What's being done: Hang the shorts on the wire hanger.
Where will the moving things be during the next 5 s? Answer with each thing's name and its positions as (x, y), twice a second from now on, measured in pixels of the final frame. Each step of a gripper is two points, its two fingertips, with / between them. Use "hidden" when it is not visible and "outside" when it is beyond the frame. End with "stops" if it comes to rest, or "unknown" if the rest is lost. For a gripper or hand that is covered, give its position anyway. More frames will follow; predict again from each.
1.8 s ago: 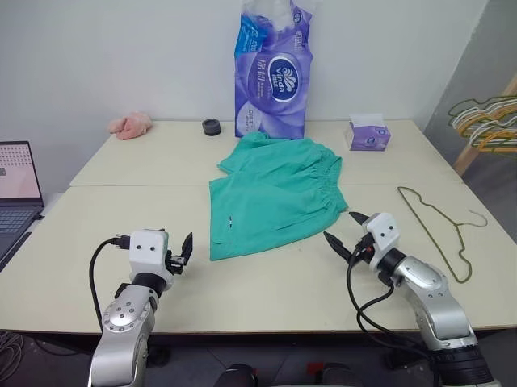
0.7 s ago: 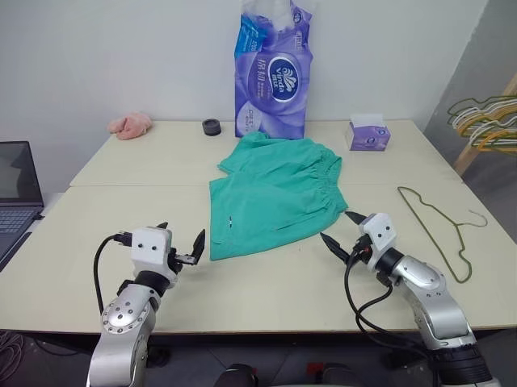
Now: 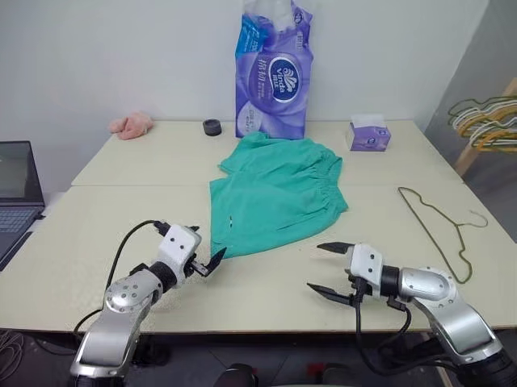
green shorts: (275, 195) (269, 192) (264, 188) (259, 180) (253, 175) (246, 212) (240, 250) (237, 258) (234, 265) (231, 272) (229, 273)
olive wire hanger: (443, 228) (435, 224) (428, 220) (420, 215) (410, 212) (412, 214) (414, 215) (410, 214) (405, 212) (400, 210) (394, 210)
left gripper: (200, 227)/(227, 247) (212, 229)/(229, 243) (217, 225)/(224, 232) (209, 205)/(213, 208) (195, 192)/(200, 197) (189, 261)/(193, 266) (183, 330)/(187, 335) (212, 299)/(218, 314) (244, 256)/(253, 281) (277, 214)/(288, 249) (274, 211)/(285, 246)
right gripper: (316, 246)/(306, 283) (315, 241)/(306, 280) (315, 221)/(308, 257) (305, 196)/(305, 226) (295, 200)/(294, 211) (301, 238)/(301, 245) (307, 276)/(309, 279) (336, 257)/(339, 265) (372, 234)/(377, 246) (408, 210)/(414, 227) (403, 214)/(407, 225)

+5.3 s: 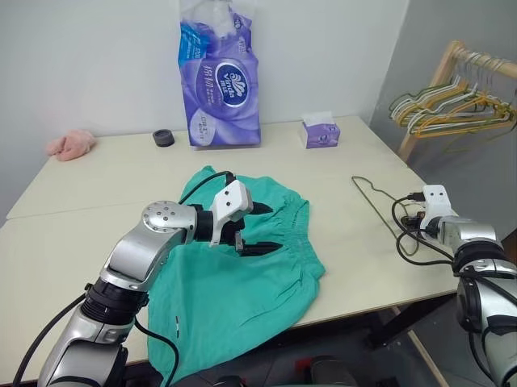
olive wire hanger: (393, 211) (376, 204) (325, 196) (286, 206) (281, 206) (275, 206) (276, 208) (281, 217) (286, 224) (296, 220) (315, 222)
left gripper: (273, 210)/(284, 245) (246, 192)/(261, 220) (217, 186)/(235, 208) (226, 213)/(236, 233) (231, 226)/(237, 239) (236, 240)/(239, 246) (239, 242)/(241, 247) (240, 241)/(243, 246) (242, 241)/(244, 246) (237, 220)/(243, 229) (227, 207)/(236, 219)
right gripper: (401, 218)/(403, 223) (387, 205)/(389, 208) (345, 186)/(347, 189) (310, 190)/(311, 193) (304, 192)/(305, 195) (298, 193)/(299, 196) (301, 199)/(301, 215) (309, 207)/(308, 230) (316, 219)/(315, 240) (323, 231)/(322, 242) (336, 249)/(336, 253)

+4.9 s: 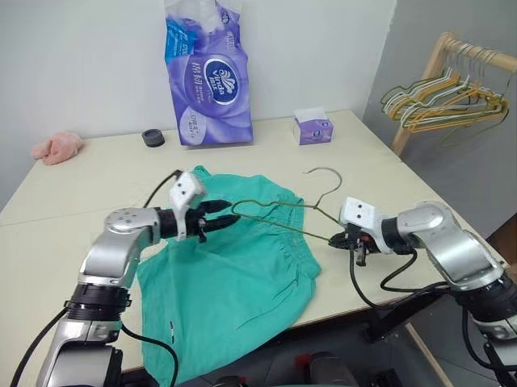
olive wire hanger: (304, 217) (360, 244) (367, 256) (368, 242) (364, 262) (360, 257) (356, 249) (347, 236) (347, 237) (347, 242) (340, 238)
left gripper: (233, 204)/(242, 216) (204, 221)/(212, 232) (200, 215)/(208, 227) (203, 219)/(212, 230) (218, 233)/(225, 246) (212, 222)/(220, 235) (203, 211)/(212, 223) (200, 205)/(210, 215) (201, 204)/(211, 215) (206, 209)/(216, 220) (220, 214)/(229, 228)
right gripper: (329, 241)/(328, 244) (365, 283)/(366, 286) (376, 299)/(377, 302) (378, 281)/(379, 285) (379, 306)/(380, 310) (373, 300)/(374, 303) (364, 290)/(365, 293) (352, 274)/(352, 278) (350, 276)/(351, 279) (348, 283)/(349, 286) (344, 275)/(345, 278)

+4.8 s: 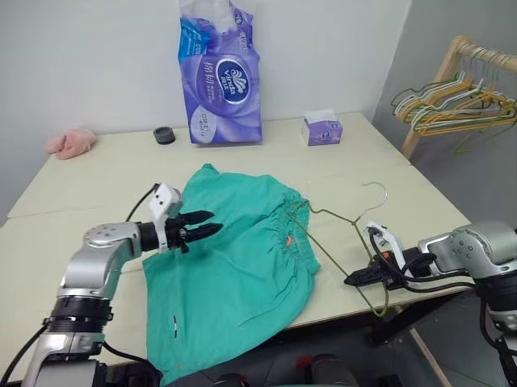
olive wire hanger: (345, 239) (333, 236) (320, 234) (318, 236) (347, 250) (360, 255) (355, 248) (357, 245) (347, 252) (334, 243) (321, 229)
left gripper: (215, 214)/(224, 225) (228, 215)/(237, 232) (240, 217)/(250, 240) (243, 216)/(255, 243) (222, 215)/(235, 241) (223, 221)/(237, 246) (223, 210)/(240, 233) (214, 200)/(233, 219) (210, 200)/(230, 219) (225, 203)/(241, 224) (244, 207)/(256, 229)
right gripper: (344, 280)/(345, 283) (343, 268)/(344, 271) (343, 256)/(344, 259) (347, 255)/(347, 258) (367, 284)/(368, 287) (378, 293)/(379, 296) (371, 287)/(372, 290) (366, 286)/(367, 289) (360, 293)/(362, 296) (354, 274)/(355, 277) (348, 249)/(349, 252)

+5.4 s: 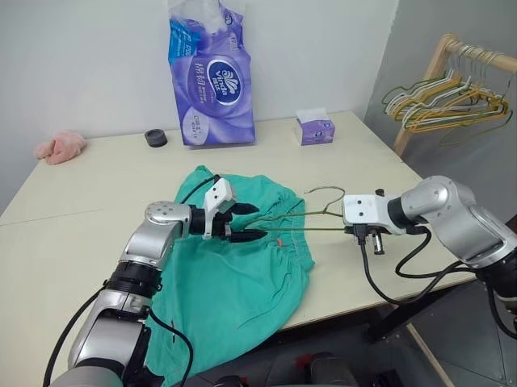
green shorts: (225, 273) (223, 273) (222, 274) (220, 276) (218, 277) (218, 277) (218, 277) (222, 276) (233, 275) (243, 276) (243, 276)
olive wire hanger: (311, 219) (310, 216) (310, 214) (309, 213) (309, 217) (324, 223) (344, 236) (353, 255) (366, 254) (365, 251) (346, 249)
left gripper: (259, 210)/(268, 233) (263, 220)/(267, 233) (265, 228)/(267, 235) (266, 233)/(267, 237) (266, 234)/(268, 239) (245, 218)/(250, 225) (217, 209)/(227, 222) (242, 242)/(249, 257) (278, 256)/(283, 272) (278, 247)/(284, 263) (243, 230)/(251, 244)
right gripper: (343, 228)/(344, 231) (350, 221)/(349, 232) (359, 211)/(357, 233) (364, 208)/(362, 232) (361, 218)/(362, 232) (368, 247)/(369, 251) (382, 287)/(383, 290) (393, 310)/(394, 313) (403, 313)/(404, 316) (402, 306)/(403, 309) (387, 299)/(388, 302)

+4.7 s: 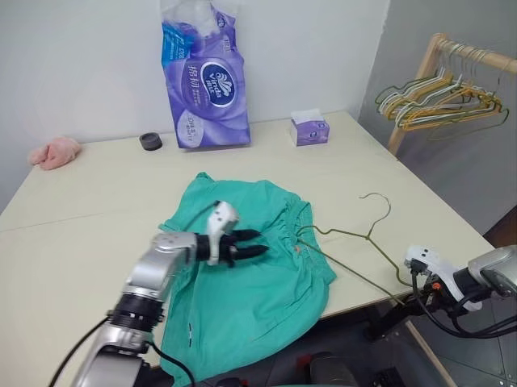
green shorts: (244, 277) (242, 276) (233, 281) (229, 282) (230, 280) (237, 278) (239, 275) (241, 274) (242, 273) (238, 272) (232, 272)
olive wire hanger: (360, 252) (337, 247) (335, 251) (338, 243) (334, 225) (343, 230) (342, 226) (349, 230) (335, 225) (306, 215) (286, 211)
left gripper: (262, 233)/(269, 248) (230, 228)/(239, 242) (233, 229)/(242, 243) (234, 228)/(243, 241) (231, 222)/(241, 234) (229, 218)/(240, 230) (229, 218)/(239, 230) (226, 217)/(237, 229) (224, 216)/(235, 228) (221, 209)/(231, 224) (218, 195)/(225, 218)
right gripper: (398, 305)/(399, 308) (380, 295)/(380, 298) (380, 302)/(380, 306) (379, 295)/(379, 298) (366, 280)/(367, 283) (373, 285)/(374, 288) (366, 279)/(367, 282) (371, 283)/(372, 287) (356, 276)/(357, 279) (330, 260)/(331, 263) (319, 244)/(320, 247)

